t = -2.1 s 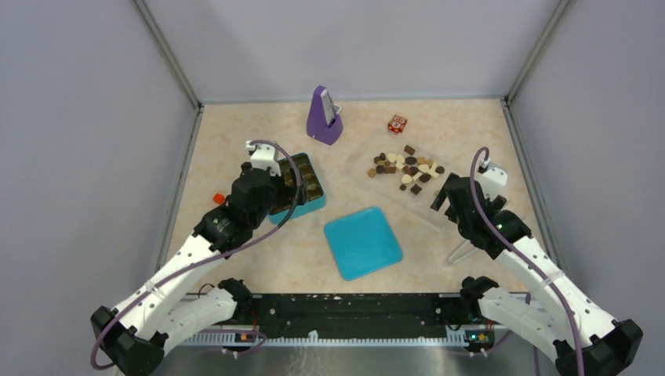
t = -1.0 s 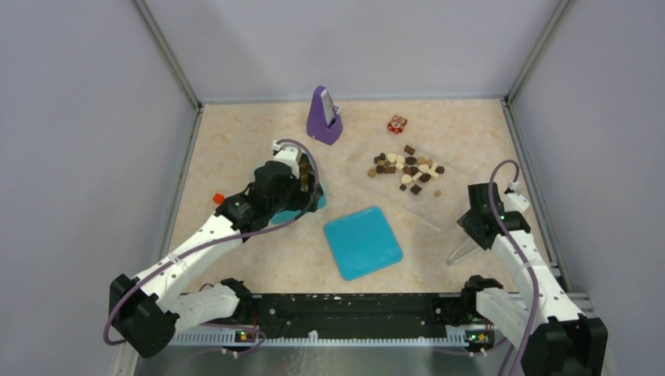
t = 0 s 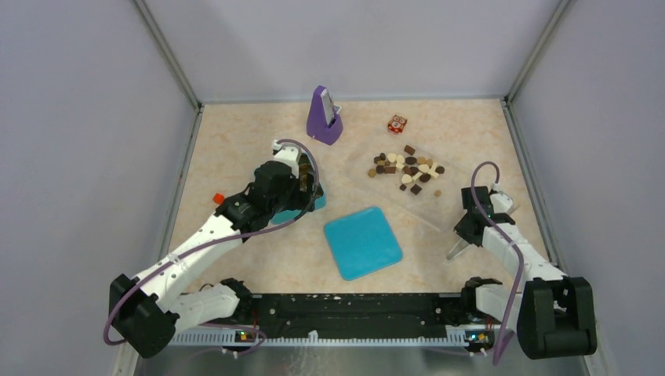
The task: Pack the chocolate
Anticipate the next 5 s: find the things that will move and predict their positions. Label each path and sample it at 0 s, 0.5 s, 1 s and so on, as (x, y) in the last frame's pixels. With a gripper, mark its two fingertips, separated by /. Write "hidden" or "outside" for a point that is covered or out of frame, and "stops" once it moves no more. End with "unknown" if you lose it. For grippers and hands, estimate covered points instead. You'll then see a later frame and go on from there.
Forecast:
metal tongs: (481, 233) (475, 223) (475, 223) (473, 219) (471, 214) (473, 213) (474, 214) (474, 214) (475, 215) (474, 213) (461, 210)
robot's right gripper: (465, 234)/(466, 234) (460, 215)/(475, 224) (460, 223)/(479, 241) (462, 230)/(476, 241) (460, 221)/(471, 228) (456, 215)/(483, 229) (463, 215)/(481, 227) (461, 217)/(478, 228) (463, 221)/(476, 230) (468, 223)/(471, 225) (452, 203)/(457, 205)

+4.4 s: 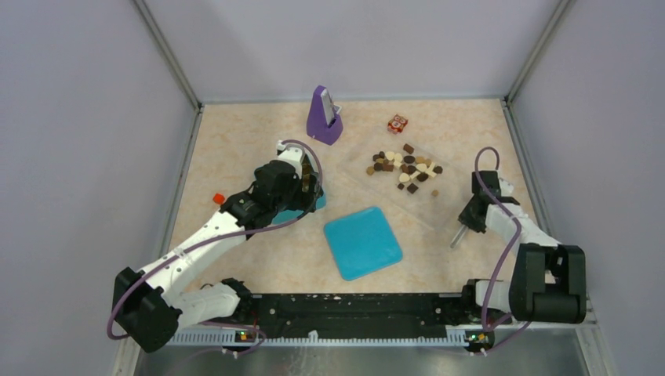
metal tongs: (477, 214) (464, 211) (450, 208) (447, 206) (446, 207) (446, 210) stops
robot's left gripper: (286, 190)/(316, 196) (288, 188)/(317, 194) (289, 188)/(319, 193) (289, 188)/(319, 193) (290, 188)/(319, 194) (291, 189)/(321, 194) (293, 189)/(322, 195) (289, 184)/(319, 188) (244, 185)/(272, 174) (248, 198)/(269, 186) (247, 160)/(266, 146)
robot's right gripper: (466, 223)/(470, 225) (460, 200)/(463, 202) (446, 211)/(455, 214) (442, 210)/(452, 211) (443, 214)/(453, 216) (442, 220)/(452, 222) (443, 222)/(451, 224) (443, 221)/(451, 223) (441, 219)/(449, 220) (439, 217)/(447, 218) (436, 214)/(444, 215)

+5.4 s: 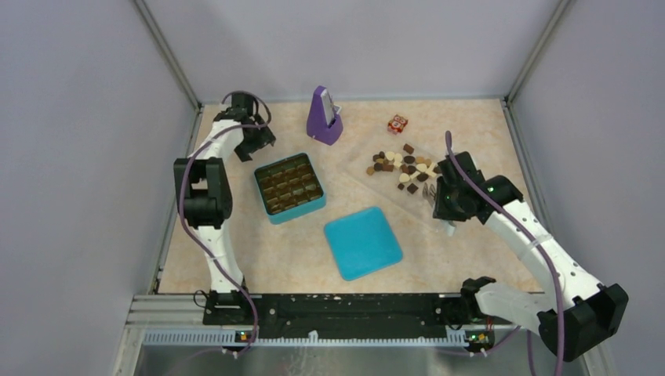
metal tongs: (441, 210) (441, 210) (441, 208) (438, 204) (437, 203) (432, 196) (388, 190) (336, 192) (319, 195) (315, 198) (313, 197)
teal chocolate tin: (290, 187) (300, 199) (306, 204) (308, 205) (308, 205) (315, 202) stops
caramel-coloured chocolate: (429, 189) (429, 189) (430, 186) (425, 182) (423, 180) (417, 172) (366, 166) (310, 172) (292, 179) (288, 184) (288, 187)
robot's left gripper: (252, 159)/(272, 146) (269, 185)/(289, 173) (252, 175)/(277, 160) (247, 222)/(271, 204) (270, 214)/(290, 197) (288, 213)/(308, 199) (278, 184)/(301, 172) (254, 189)/(278, 174) (243, 190)/(267, 172) stops
robot's right gripper: (437, 214)/(444, 215) (437, 214)/(445, 215) (438, 213)/(446, 214) (434, 208)/(441, 209) (433, 208)/(440, 208) (429, 202)/(436, 203) (386, 192)/(393, 191) (333, 199)/(339, 196) (319, 204)/(325, 200) stops

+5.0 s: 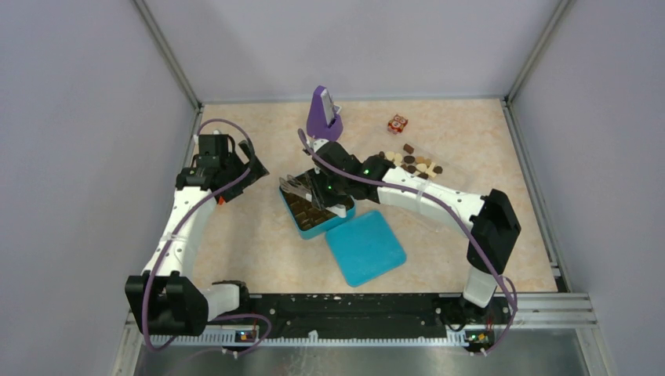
metal tongs: (313, 196) (316, 193) (352, 199) (389, 205) (422, 211) (420, 209) (418, 208) (417, 209) (418, 210) (400, 195) (347, 205)
dark square chocolate: hidden hidden hidden hidden hidden hidden hidden hidden hidden (382, 166) (325, 183)
robot's right gripper: (314, 204)/(321, 200) (318, 199)/(322, 197) (405, 189)/(409, 188) (421, 216)/(430, 216) (416, 216)/(428, 215) (413, 212)/(425, 212) (411, 211)/(422, 211) (411, 213)/(422, 212) (414, 215)/(422, 215) (399, 198)/(408, 197) (342, 211)/(350, 207)

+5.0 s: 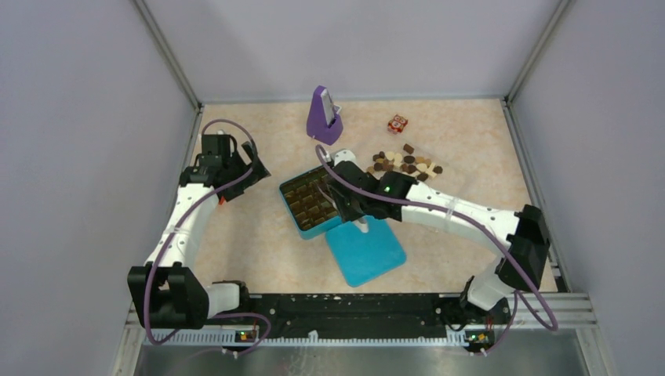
metal tongs: (343, 206) (347, 197) (351, 188) (364, 174) (393, 189) (416, 203) stops
robot's right gripper: (341, 211)/(348, 208) (331, 215)/(338, 211) (332, 213)/(338, 210) (365, 183)/(371, 181) (412, 201)/(420, 201) stops

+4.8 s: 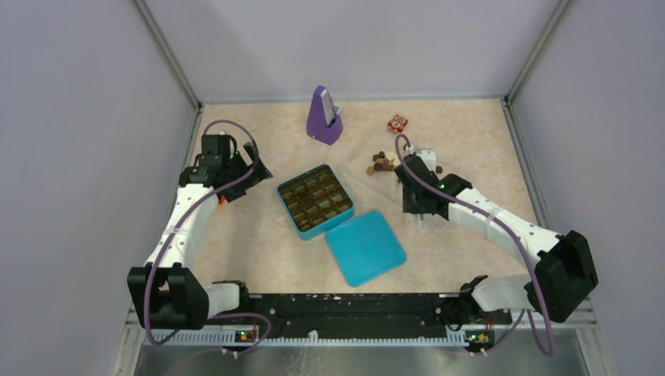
metal tongs: (414, 200) (413, 195) (412, 190) (382, 197) (352, 210) (350, 217) (354, 235) (365, 257) (374, 271) stops
white chocolate: hidden hidden (402, 162) (364, 172) (326, 187) (323, 197) (325, 201) stops
robot's right gripper: (411, 204)/(420, 204) (410, 204)/(419, 204) (413, 199)/(422, 198) (375, 199)/(384, 196) (349, 215)/(357, 211) (350, 223)/(357, 219) (350, 226)/(362, 218) (353, 213)/(361, 209) (366, 238)/(378, 233) (374, 262)/(382, 258) (382, 259)/(384, 258)

